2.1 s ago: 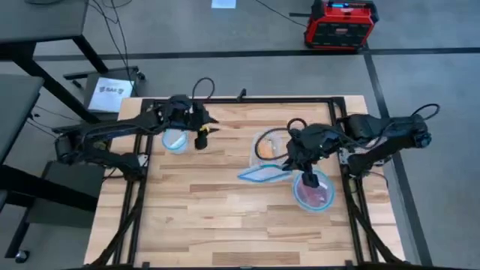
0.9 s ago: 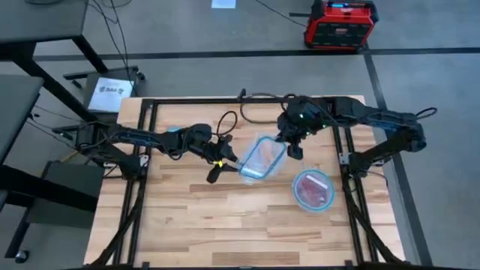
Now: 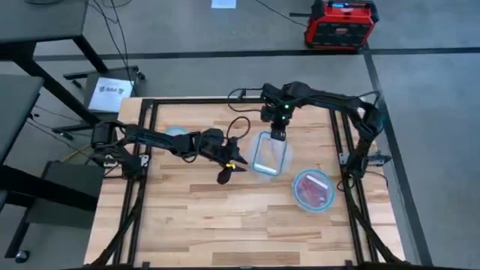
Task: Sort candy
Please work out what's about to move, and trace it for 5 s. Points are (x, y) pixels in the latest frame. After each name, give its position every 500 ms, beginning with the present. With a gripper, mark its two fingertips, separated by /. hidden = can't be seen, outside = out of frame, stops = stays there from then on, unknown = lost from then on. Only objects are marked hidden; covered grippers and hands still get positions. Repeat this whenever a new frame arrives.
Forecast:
left gripper: (247, 170)/(248, 164) (245, 172)/(246, 165) (243, 173)/(245, 166) (243, 176)/(245, 170) (244, 183)/(246, 176) (242, 176)/(244, 169) (237, 160)/(239, 153) (235, 145)/(236, 139) (243, 138)/(244, 132) (243, 136)/(244, 131) (238, 139)/(239, 134)
right gripper: (273, 134)/(271, 132) (269, 133)/(267, 131) (268, 132)/(265, 129) (273, 133)/(269, 129) (280, 140)/(278, 134) (282, 149)/(282, 143) (283, 157)/(283, 152) (283, 166)/(283, 162) (281, 174)/(281, 171) (277, 170)/(277, 166) (271, 157)/(272, 153)

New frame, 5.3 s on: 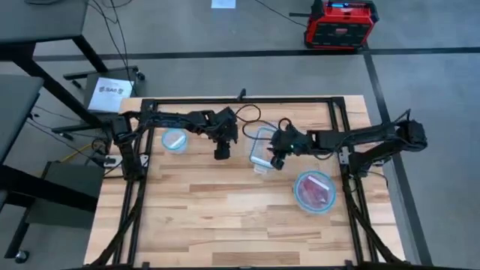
clear rectangular lid with blue rim: (266, 148) (266, 148) (266, 148) (267, 148) (267, 148) (261, 153) (256, 159) (255, 160) (253, 154) (254, 149) (255, 149)
rectangular container with orange candy: (265, 150) (266, 150) (266, 150) (266, 150) (266, 150) (261, 155) (256, 160) (255, 161) (253, 155) (254, 151) (255, 151)
left gripper: (235, 140)/(235, 135) (234, 147)/(236, 141) (237, 156)/(238, 150) (240, 168)/(241, 161) (244, 177)/(244, 170) (238, 177)/(239, 171) (230, 178)/(230, 172) (226, 182)/(227, 176) (224, 183)/(225, 177) (225, 182)/(226, 176) (227, 178)/(228, 172)
right gripper: (267, 149)/(269, 145) (267, 148)/(269, 142) (284, 136)/(284, 131) (292, 131)/(291, 126) (286, 134)/(285, 130) (283, 138)/(282, 134) (274, 146)/(273, 142) (256, 158)/(255, 154) (246, 155)/(245, 152) (247, 147)/(246, 145) (258, 149)/(258, 147)

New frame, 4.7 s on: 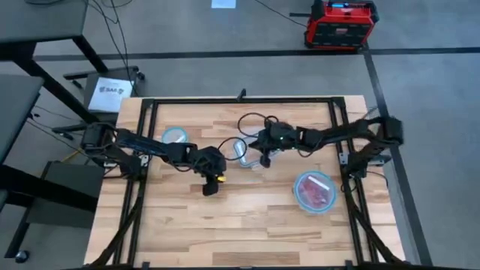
left gripper: (226, 181)/(227, 175) (228, 175)/(229, 170) (235, 154)/(236, 149) (242, 133)/(243, 127) (244, 136)/(245, 130) (247, 138)/(248, 133) (243, 138)/(244, 133) (233, 143)/(233, 137) (226, 151)/(225, 144) (232, 155)/(230, 149) (232, 155)/(230, 148)
right gripper: (248, 146)/(248, 144) (264, 151)/(264, 149) (273, 155)/(273, 153) (281, 159)/(281, 156) (274, 159)/(274, 156) (273, 159)/(273, 156) (273, 154)/(273, 152) (262, 149)/(262, 147) (249, 148)/(249, 145) (254, 153)/(254, 150) (271, 152)/(271, 149)

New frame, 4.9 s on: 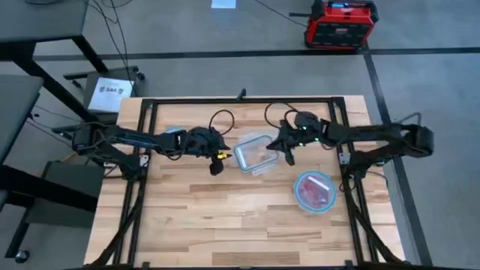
round container with pink candy: (314, 192) (314, 192) (313, 184) (312, 181) (315, 171) (318, 160) (320, 155) (321, 154) (317, 137) stops
right gripper: (266, 149)/(266, 146) (291, 164)/(291, 160) (285, 155)/(285, 153) (283, 151)/(283, 149) (294, 152)/(294, 150) (304, 153)/(304, 150) (310, 146)/(310, 143) (311, 154)/(311, 151) (309, 136)/(309, 133) (289, 159)/(289, 157) (281, 154)/(281, 151)

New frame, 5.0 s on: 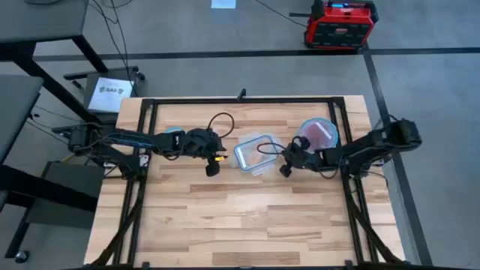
clear rectangular lid with blue rim: (257, 153) (246, 154) (241, 154) (242, 154) stops
rectangular container with orange candy: (257, 154) (246, 155) (241, 156) (242, 156) stops
left gripper: (228, 157)/(227, 150) (226, 158)/(224, 151) (220, 163)/(219, 155) (224, 169)/(223, 161) (227, 167)/(226, 160) (228, 169)/(226, 162) (224, 167)/(223, 159) (221, 159)/(220, 151) stops
right gripper: (281, 154)/(281, 151) (272, 158)/(272, 156) (270, 160)/(270, 158) (267, 162)/(267, 160) (266, 164)/(266, 161) (265, 166)/(265, 163) (265, 166)/(265, 163) (253, 162)/(253, 160) (237, 155)/(237, 153) stops

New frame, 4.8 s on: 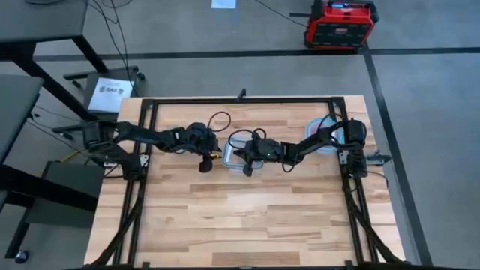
clear rectangular lid with blue rim: (244, 154) (247, 154) (250, 155) (253, 156) (251, 158) stops
rectangular container with orange candy: (244, 155) (247, 156) (250, 157) (253, 157) (251, 160) stops
left gripper: (222, 157)/(222, 151) (226, 156)/(226, 150) (230, 155)/(231, 148) (234, 153)/(235, 146) (239, 165)/(240, 158) (243, 174)/(244, 168) (238, 165)/(240, 159) (235, 161)/(236, 155) stops
right gripper: (233, 154)/(233, 151) (239, 156)/(239, 154) (245, 159)/(245, 157) (251, 161)/(251, 159) (258, 157)/(258, 155) (260, 156)/(260, 154) (258, 160)/(258, 158) stops

